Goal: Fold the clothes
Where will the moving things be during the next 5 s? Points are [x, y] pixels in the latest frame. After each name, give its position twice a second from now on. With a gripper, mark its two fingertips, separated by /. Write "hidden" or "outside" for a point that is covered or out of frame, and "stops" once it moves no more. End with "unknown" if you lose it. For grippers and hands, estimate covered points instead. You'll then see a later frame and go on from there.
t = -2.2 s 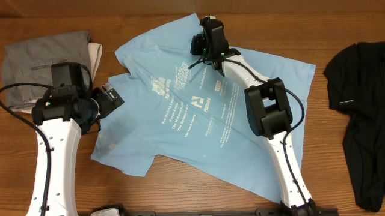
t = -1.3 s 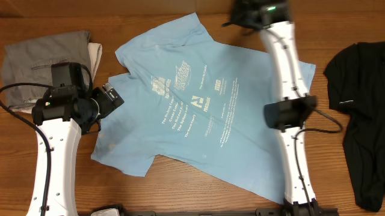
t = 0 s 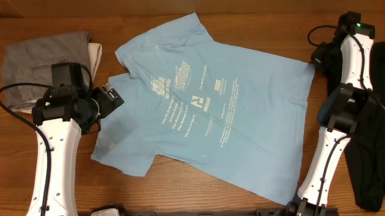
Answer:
robot's right gripper: [317, 68]/[317, 68] [321, 64]/[321, 64] [309, 73]/[309, 73] [314, 67]/[314, 67] [317, 63]/[325, 68] [311, 68]/[318, 73] [314, 70]/[315, 70] [310, 67]/[316, 71] [309, 71]/[314, 73] [311, 70]/[311, 70] [317, 61]/[317, 61]

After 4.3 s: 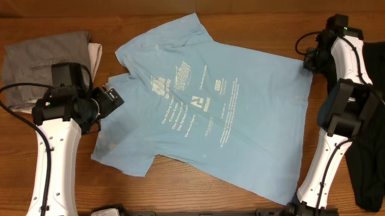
robot's right gripper: [310, 71]/[310, 71] [315, 63]/[315, 63] [318, 59]/[318, 59] [332, 28]/[350, 38] [351, 6]/[373, 23] [359, 82]/outside [297, 147]/[320, 167] [287, 162]/[302, 184] [282, 163]/[292, 186] [277, 163]/[285, 183] [285, 142]/[296, 164]

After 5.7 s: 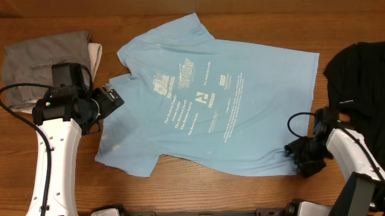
robot's left gripper: [94, 120]/[118, 99] [94, 120]/[118, 99] [94, 120]/[118, 99] [94, 120]/[118, 99] [94, 120]/[118, 99] [94, 120]/[118, 99] [94, 120]/[118, 99] [94, 120]/[118, 99] [94, 120]/[118, 99] [94, 119]/[117, 98] [102, 132]/[107, 128]
robot's right gripper: [286, 158]/[297, 174] [284, 159]/[297, 176] [290, 155]/[300, 168] [296, 161]/[301, 168] [291, 159]/[299, 173] [289, 162]/[298, 176] [291, 169]/[294, 174] [288, 169]/[294, 178] [288, 171]/[288, 171] stops

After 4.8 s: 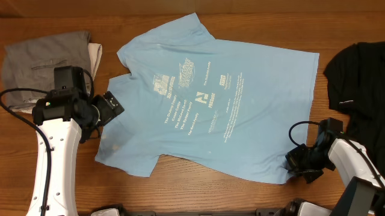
robot's left gripper: [93, 130]/[117, 109] [109, 143]/[109, 143] [101, 169]/[110, 157] [109, 166]/[111, 162] [105, 146]/[106, 146] [119, 129]/[120, 127] [128, 119]/[132, 116] [123, 124]/[126, 121] [127, 157]/[136, 152] [128, 156]/[138, 151] [131, 156]/[131, 156]

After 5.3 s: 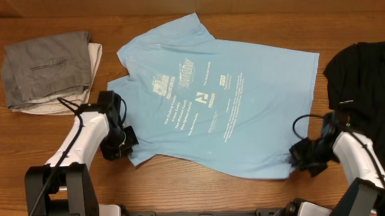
light blue printed t-shirt: [214, 100] [212, 95] [211, 96] [212, 90] [213, 85] [214, 83] stops
robot's left gripper: [129, 154]/[129, 154] [124, 149]/[124, 149] [121, 160]/[121, 160] [122, 127]/[122, 127] [149, 89]/[149, 89] [146, 76]/[146, 76] [142, 75]/[142, 75] [144, 72]/[144, 72] [139, 67]/[150, 64] [127, 71]/[142, 68] [133, 102]/[137, 101]
robot's right gripper: [291, 164]/[291, 164] [302, 151]/[302, 151] [305, 157]/[305, 157] [308, 139]/[308, 139] [310, 119]/[310, 119] [310, 111]/[310, 111] [311, 105]/[311, 105] [300, 101]/[300, 101] [299, 92]/[304, 97] [302, 96]/[314, 107] [298, 120]/[298, 121]

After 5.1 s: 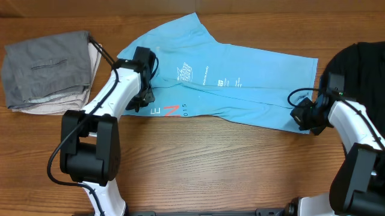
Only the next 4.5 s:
light blue printed t-shirt: [214, 81] [214, 81] [213, 85] [212, 89] [211, 93] stops
robot's left gripper: [131, 105]/[136, 104] [127, 110]/[131, 109] [118, 109]/[118, 109] [117, 116]/[117, 116] [109, 93]/[116, 89] [100, 97]/[127, 82] stops
robot's right gripper: [297, 121]/[297, 121] [294, 127]/[294, 127] [307, 136]/[307, 136] [312, 152]/[312, 152] [311, 133]/[312, 133] [256, 114]/[258, 115] [197, 114]/[203, 110] [202, 111]/[206, 108] [211, 107]/[214, 104] [213, 102]/[220, 98]

